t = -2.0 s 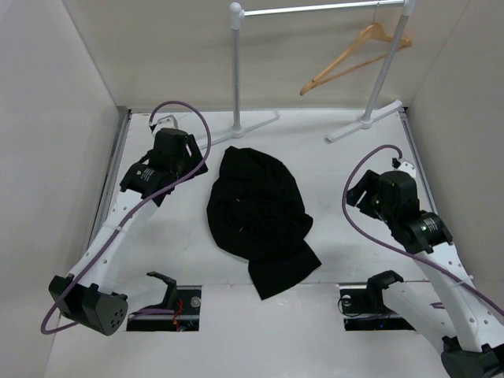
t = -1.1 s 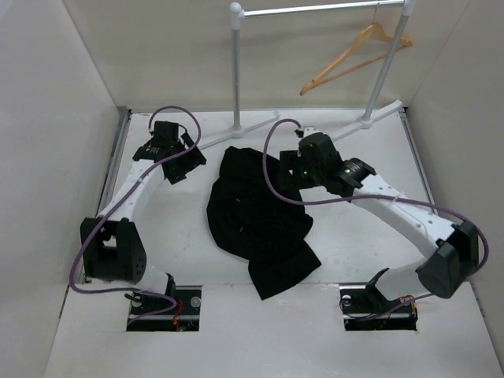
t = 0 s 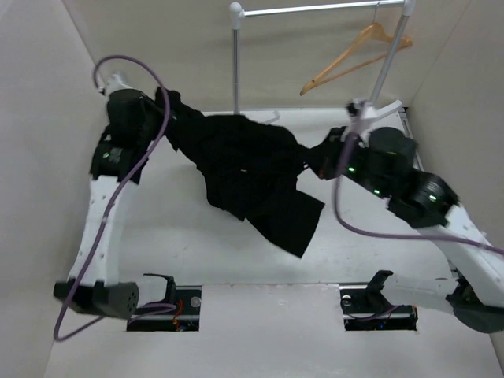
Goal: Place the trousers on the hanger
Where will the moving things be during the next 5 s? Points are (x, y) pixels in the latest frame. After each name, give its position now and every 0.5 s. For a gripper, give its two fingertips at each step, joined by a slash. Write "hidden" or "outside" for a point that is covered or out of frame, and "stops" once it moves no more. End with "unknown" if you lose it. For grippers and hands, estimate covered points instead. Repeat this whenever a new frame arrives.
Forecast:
black trousers: (252, 169) (240, 160) (277, 194) (294, 187) (295, 187) (295, 187) (295, 187) (292, 186) (283, 183) stops
robot's left gripper: (172, 112)/(174, 111) (143, 80)/(145, 77) (207, 156)/(226, 150) (181, 214)/(202, 202) (204, 220)/(207, 218) (148, 149)/(152, 142) (189, 224)/(201, 212) (180, 195)/(181, 193) (133, 165)/(134, 163) (144, 172)/(152, 155) (204, 219)/(218, 207)
robot's right gripper: (301, 152)/(301, 152) (351, 133)/(351, 133) (374, 148)/(374, 149) (328, 165)/(329, 166) (340, 179)/(355, 188) (344, 175)/(358, 184) (349, 168)/(359, 175) (344, 171)/(355, 178) (366, 150)/(366, 150) (383, 119)/(391, 129) (327, 198)/(339, 205)

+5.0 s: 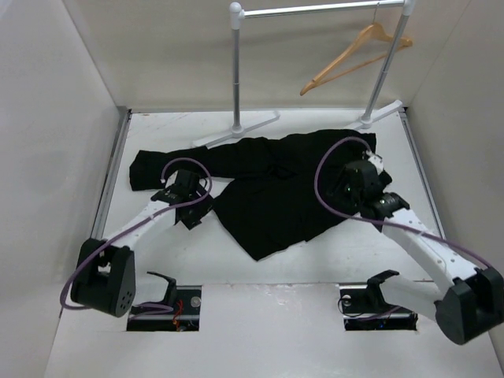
black trousers: (280, 183) (280, 183) (280, 167) stops
robot's left gripper: (201, 220)/(215, 207) (226, 215)/(228, 213) (263, 142)/(265, 140) (268, 181)/(280, 171) (243, 175)/(253, 165) (196, 199)/(203, 187) (190, 222)/(197, 209) (185, 214)/(191, 202) (241, 199)/(253, 190) (258, 169)/(272, 164) (265, 172)/(267, 171)
robot's right gripper: (327, 187)/(338, 193) (318, 227)/(332, 235) (322, 208)/(333, 217) (331, 193)/(342, 202) (296, 182)/(300, 182) (235, 192)/(253, 189) (266, 185)/(266, 185) (340, 149)/(340, 149) (334, 150)/(343, 162) (327, 168)/(341, 177) (322, 182)/(336, 191)

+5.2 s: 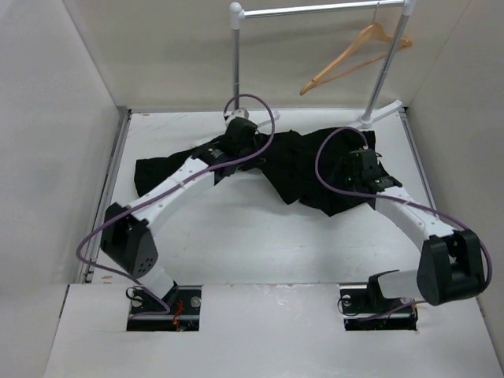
black trousers: (279, 165) (270, 172) (263, 185) (257, 198) (258, 199) (260, 208) (257, 213) (257, 213) (257, 213) (258, 212) (262, 209)
robot's left gripper: (260, 160)/(262, 159) (203, 175)/(206, 174) (133, 207)/(149, 197) (157, 197)/(166, 184) (154, 193)/(156, 188) (139, 192)/(140, 189) (125, 178)/(130, 163) (140, 171)/(149, 159) (139, 173)/(149, 162) (141, 172)/(149, 163) (140, 167)/(148, 155)
robot's right gripper: (323, 185)/(338, 194) (329, 181)/(344, 192) (334, 175)/(344, 182) (363, 192)/(372, 203) (368, 201)/(368, 201) (381, 219)/(387, 235) (376, 181)/(376, 181) (381, 162)/(389, 173) (376, 157)/(384, 166) (379, 160)/(379, 160) (401, 153)/(401, 153)

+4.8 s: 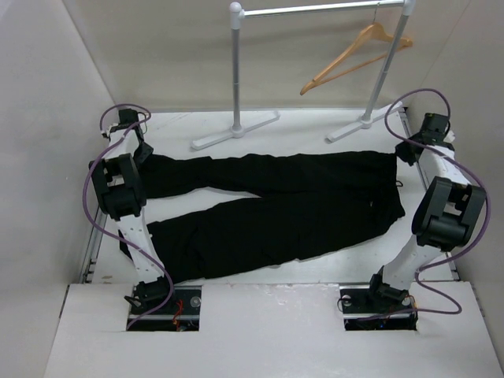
black trousers: (260, 210) (264, 208) (264, 207) (261, 202) (264, 201) (265, 201) (265, 201) (263, 201) (262, 202) (264, 199) (266, 187)
robot's left gripper: (140, 168)/(147, 160) (148, 161)/(157, 150) (150, 157)/(151, 155) (125, 142)/(126, 141) (126, 134)/(130, 128) (136, 177)/(143, 164) (153, 180)/(154, 178) (132, 191)/(138, 176) (146, 253)/(155, 236) (150, 233)/(151, 231) (154, 171)/(160, 161)
robot's right gripper: (398, 153)/(398, 153) (396, 154)/(396, 154) (393, 156)/(393, 156) (399, 150)/(399, 150) (401, 143)/(401, 143) (392, 139)/(400, 154) (369, 150)/(379, 164) (332, 168)/(345, 179) (290, 200)/(299, 202) (286, 218)/(297, 220) (290, 211)/(302, 214)

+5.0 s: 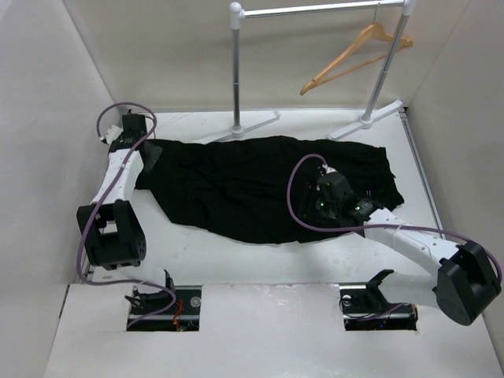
black trousers: (266, 187) (265, 188) (265, 188) (265, 188) (265, 188) (265, 188) (264, 189) (260, 195) stops
robot's left gripper: (152, 166)/(157, 158) (140, 188)/(147, 175) (150, 180)/(153, 175) (141, 179)/(144, 173) (151, 172)/(158, 161) (152, 180)/(157, 173) (150, 183)/(152, 181) (130, 213)/(131, 211) (134, 197)/(136, 195) (139, 183)/(146, 178) (131, 228)/(139, 215)
robot's right gripper: (291, 211)/(303, 214) (290, 210)/(302, 213) (287, 213)/(299, 216) (286, 215)/(298, 217) (285, 217)/(297, 219) (286, 218)/(298, 221) (286, 220)/(298, 222) (282, 218)/(294, 220) (281, 223)/(294, 225) (322, 198)/(323, 199) (338, 195)/(344, 199)

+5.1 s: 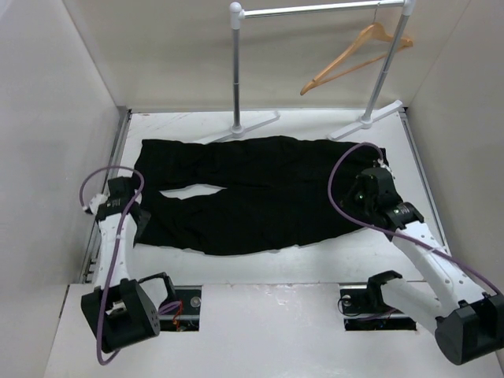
black trousers: (261, 194) (261, 194) (261, 194) (262, 194) (263, 190) (263, 180) (264, 171) (267, 164) stops
robot's left gripper: (134, 240)/(142, 226) (145, 250)/(147, 242) (150, 232)/(151, 230) (151, 233)/(152, 232) (128, 231)/(128, 229) (116, 204)/(117, 202) (128, 137)/(129, 135) (134, 137)/(142, 127) (147, 186)/(156, 167) (159, 185)/(163, 172) (153, 182)/(155, 177)
robot's right gripper: (337, 199)/(338, 199) (338, 202)/(349, 211) (373, 216)/(379, 227) (380, 216)/(380, 216) (384, 223)/(384, 223) (390, 207)/(390, 207) (385, 152)/(385, 152) (368, 131)/(375, 142) (353, 150)/(356, 154) (345, 165)/(356, 179) (380, 179)/(385, 193)

